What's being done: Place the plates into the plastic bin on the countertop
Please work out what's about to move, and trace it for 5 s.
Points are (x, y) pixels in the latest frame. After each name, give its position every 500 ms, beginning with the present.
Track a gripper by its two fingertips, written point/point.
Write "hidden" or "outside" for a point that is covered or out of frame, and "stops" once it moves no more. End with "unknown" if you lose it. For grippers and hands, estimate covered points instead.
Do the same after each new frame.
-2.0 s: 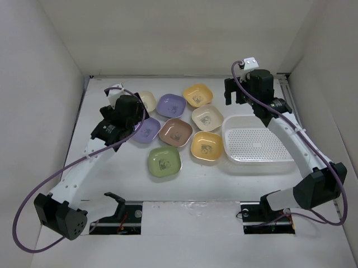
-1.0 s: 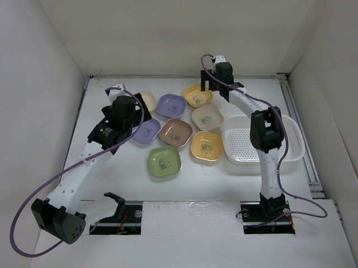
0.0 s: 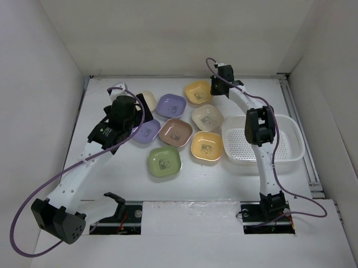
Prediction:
yellow square plate: (199, 92) (221, 80) (245, 117) (247, 124) (252, 139) stops
cream square plate: (208, 118) (208, 118) (208, 118) (208, 118) (208, 118) (208, 118) (208, 118) (208, 118) (213, 110) (232, 92) (250, 112)
robot's left gripper: (127, 118)/(148, 111) (128, 118)/(149, 111) (136, 117)/(156, 112) (133, 115)/(154, 110) stops
robot's right gripper: (213, 93)/(213, 93) (237, 82)/(237, 82) (261, 120)/(261, 120) (264, 129)/(264, 129) (252, 126)/(270, 130) (223, 82)/(238, 77) (210, 106)/(222, 100) (213, 112)/(222, 107) (217, 105)/(217, 105) (243, 81)/(243, 81) (267, 107)/(267, 107)

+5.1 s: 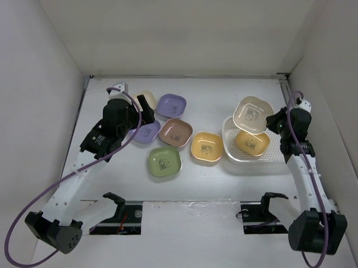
cream square plate: (253, 115) (257, 129) (253, 141) (253, 141) (253, 141) (253, 141) (255, 141) stops
yellow square plate: (207, 147) (207, 147) (207, 147) (207, 147) (207, 147) (207, 147) (210, 149) (208, 148) (205, 137) (212, 116) (223, 117)
robot's left gripper: (131, 116)/(153, 110) (131, 115)/(152, 110) (136, 119)/(157, 115) (141, 119)/(161, 115) (187, 136)/(207, 139) (185, 147)/(202, 148) (191, 153)/(195, 154) (195, 153)/(196, 153) (188, 134)/(189, 134) (194, 119)/(194, 119) (189, 120)/(211, 119)
robot's right gripper: (268, 117)/(268, 117) (271, 135)/(271, 135) (264, 132)/(276, 142) (243, 114)/(262, 118) (247, 113)/(267, 116) (247, 114)/(267, 115) (245, 114)/(265, 115) (244, 114)/(264, 114) (230, 120)/(247, 117) (220, 123)/(234, 120) (231, 118)/(231, 118)

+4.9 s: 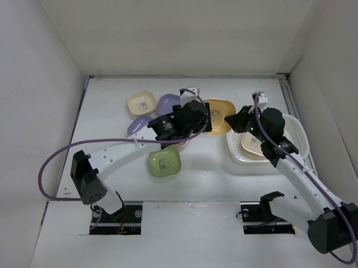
yellow square plate: (216, 117) (254, 117) (260, 132) (259, 138) (259, 139) (259, 139) (259, 139) (259, 139) (259, 139) (259, 139) hidden
green square plate: (164, 162) (164, 162) (164, 162) (164, 162) (164, 162) (164, 162) (160, 168) (189, 139) (246, 125) (262, 132) (260, 137)
robot's left gripper: (191, 122)/(208, 121) (169, 115)/(192, 111) (150, 132)/(173, 127) (149, 140)/(170, 134) (131, 150)/(151, 140) (128, 137)/(150, 128) (119, 138)/(140, 126) (113, 139)/(133, 126) (137, 135)/(159, 128) (140, 135)/(162, 129) (140, 136)/(162, 129)
robot's right gripper: (226, 117)/(226, 117) (266, 124)/(266, 124) (274, 140)/(275, 140) (263, 133)/(281, 141) (206, 137)/(223, 132) (173, 159)/(187, 152) (171, 161)/(172, 160) (186, 148)/(186, 148) (264, 129)/(264, 129) (274, 137)/(274, 137) (236, 121)/(255, 122)

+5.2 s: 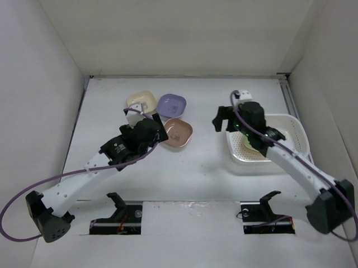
brown square plate: (176, 133) (176, 133) (176, 135) (185, 141) (238, 121) (258, 127) (262, 137) stops
purple square plate: (171, 106) (171, 106) (171, 106) (171, 106) (171, 106) (171, 106) (171, 106) (171, 106) (171, 106) (175, 107) (195, 104)
robot's left gripper: (142, 137)/(163, 129) (137, 136)/(155, 125) (136, 135)/(154, 124) (134, 134)/(153, 123) (139, 132)/(158, 123) (143, 131)/(162, 123) (143, 132)/(162, 124) (144, 132)/(163, 123) (139, 132)/(159, 124) (135, 133)/(156, 126) (134, 133)/(154, 126)
robot's right gripper: (213, 121)/(231, 118) (184, 122)/(198, 117) (184, 132)/(193, 128) (197, 136)/(197, 136) (254, 108)/(254, 108) (282, 137)/(282, 138) (270, 137)/(282, 150) (237, 117)/(254, 121) (182, 97)/(199, 97) (179, 110)/(191, 110) (204, 108)/(204, 108)

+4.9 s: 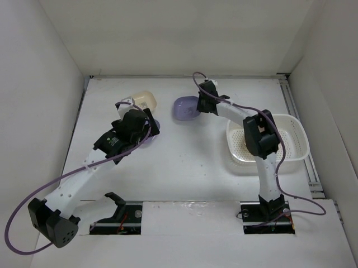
purple square plate: (187, 108) (221, 94) (260, 120) (261, 137) (261, 137) (261, 137) (261, 137) (261, 137) (261, 137) hidden hidden
purple square plate: (144, 130) (144, 130) (144, 130) (144, 130) (144, 130) (143, 131) (153, 130) (173, 126) (236, 115) (265, 121) (261, 134)
robot's left gripper: (134, 133)/(155, 126) (132, 132)/(153, 125) (135, 133)/(155, 126) (136, 134)/(157, 127) (131, 149)/(148, 138) (126, 149)/(138, 135) (144, 142)/(144, 142) (163, 133)/(164, 132) (154, 119)/(173, 110) (154, 117)/(173, 108) (131, 109)/(147, 95)
robot's right gripper: (200, 109)/(200, 109) (243, 92)/(243, 92) (276, 125)/(276, 125) (268, 132)/(283, 139) (230, 118)/(248, 117) (198, 128)/(214, 121) (199, 124)/(215, 117) (189, 128)/(193, 125) (245, 114)/(245, 114) (280, 131)/(280, 131) (269, 135)/(279, 140)

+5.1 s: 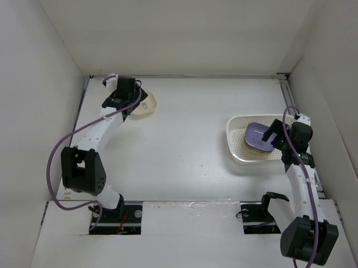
cream square plate: (142, 103) (142, 103) (143, 104) (159, 105) (198, 107) (210, 116) (240, 123) (263, 133) (261, 136) stops
robot's left gripper: (128, 109)/(142, 96) (128, 112)/(140, 101) (130, 118)/(135, 114) (148, 110)/(149, 110) (181, 108)/(182, 108) (189, 118)/(194, 118) (171, 113)/(192, 111) (170, 116)/(191, 113) (168, 117)/(189, 114) (142, 111)/(164, 104) (100, 127)/(120, 118)
robot's right gripper: (265, 133)/(282, 141) (261, 121)/(280, 125) (257, 122)/(276, 126) (242, 121)/(259, 122) (217, 114)/(234, 112) (218, 113)/(219, 113) (264, 123)/(265, 124) (279, 136)/(282, 138) (272, 116)/(290, 125) (275, 118)/(300, 119) (283, 140)/(310, 138)

